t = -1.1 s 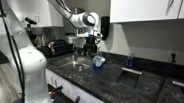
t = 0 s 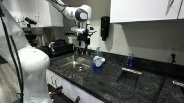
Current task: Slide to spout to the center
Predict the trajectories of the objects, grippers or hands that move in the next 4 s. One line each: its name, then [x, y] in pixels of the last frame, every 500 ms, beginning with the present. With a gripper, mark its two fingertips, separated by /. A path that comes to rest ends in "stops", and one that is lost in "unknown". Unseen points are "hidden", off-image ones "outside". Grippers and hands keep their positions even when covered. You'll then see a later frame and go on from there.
black two-finger gripper: [80, 46]/[86, 49] [78, 44]/[85, 46] [76, 43]/[83, 43] [76, 41]/[83, 41] [79, 43]/[86, 43] [82, 44]/[89, 44] [81, 44]/[87, 44] [79, 44]/[85, 43] [82, 43]/[88, 42]

